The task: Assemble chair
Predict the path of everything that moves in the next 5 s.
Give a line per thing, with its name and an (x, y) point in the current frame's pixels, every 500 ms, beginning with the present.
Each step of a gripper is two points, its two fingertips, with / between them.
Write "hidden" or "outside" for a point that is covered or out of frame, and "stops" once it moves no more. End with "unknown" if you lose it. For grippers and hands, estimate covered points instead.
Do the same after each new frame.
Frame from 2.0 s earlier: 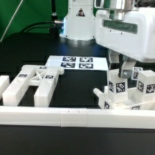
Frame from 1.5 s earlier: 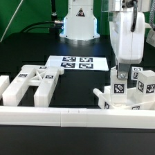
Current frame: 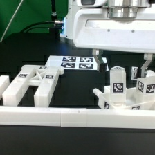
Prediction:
gripper: (105, 72)/(138, 76) (99, 71)/(131, 75) (97, 70)/(129, 75) (96, 73)/(130, 74) (104, 77)/(138, 78) (108, 78)/(129, 79) (111, 78)/(126, 79) (111, 78)/(125, 80) (114, 76)/(123, 81) (115, 76)/(118, 82) (112, 74)/(125, 84)

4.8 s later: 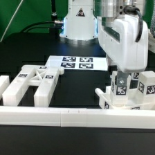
gripper: (113, 75)/(121, 84) (115, 77)/(139, 85) (110, 77)/(142, 83) (105, 79)/(139, 81) (113, 80)/(129, 81) (112, 80)/(127, 81) (111, 78)/(122, 82) (114, 77)/(120, 82) (110, 75)/(128, 85) (112, 75)/(137, 84) (103, 70)/(128, 79)

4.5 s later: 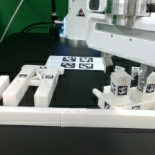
white chair leg: (120, 89) (120, 89) (120, 89) (120, 89) (120, 89) (120, 89) (120, 89) (120, 89) (117, 89) stops
gripper: (112, 75)/(137, 84) (103, 70)/(128, 79) (103, 71)/(130, 79) (105, 74)/(138, 78) (106, 76)/(140, 77) (107, 80)/(140, 79) (107, 80)/(139, 79) (112, 80)/(126, 80) (110, 80)/(125, 80) (113, 79)/(126, 83) (115, 79)/(125, 85)

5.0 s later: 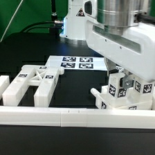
white chair leg: (117, 90) (118, 91) (119, 91) (119, 91) (119, 91) (119, 91) (118, 91) (118, 91) (120, 91) (122, 91) (122, 91)
white chair seat: (125, 99) (127, 100) (128, 101) (128, 101) (128, 101) (128, 101) (128, 101) (129, 101) (127, 99) (124, 98) (123, 97)
gripper: (115, 79)/(125, 85) (118, 80)/(121, 86) (115, 77)/(124, 90) (108, 78)/(132, 89) (103, 81)/(134, 87) (98, 83)/(131, 85) (108, 84)/(129, 85) (111, 83)/(126, 85) (113, 83)/(125, 87) (116, 81)/(123, 88) (112, 79)/(133, 91)

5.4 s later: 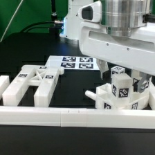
white chair leg: (122, 91) (122, 91) (122, 91) (120, 91) (118, 91) (119, 91) (120, 91) (121, 92) stops
white chair seat: (123, 97) (123, 97) (123, 97) (122, 98) (122, 98) (123, 98) (125, 98) stops
gripper: (109, 80)/(136, 90) (110, 84)/(142, 89) (108, 86)/(142, 87) (104, 88)/(133, 84) (111, 87)/(125, 86) (111, 86)/(126, 87) (114, 85)/(126, 89) (115, 84)/(124, 90) (120, 83)/(122, 89) (122, 83)/(120, 89) (120, 81)/(123, 93)

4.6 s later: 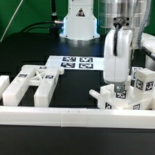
white chair seat: (126, 98) (126, 98) (126, 98) (126, 98) (126, 98) (126, 98) (126, 98) (125, 97) (128, 99) (130, 101) (130, 101)
gripper: (122, 83)/(120, 89) (118, 81)/(124, 94) (114, 80)/(134, 92) (111, 81)/(141, 89) (107, 83)/(140, 87) (112, 85)/(132, 86) (115, 85)/(130, 87) (118, 84)/(130, 88) (115, 83)/(122, 89) (113, 81)/(126, 90) (104, 81)/(133, 89)

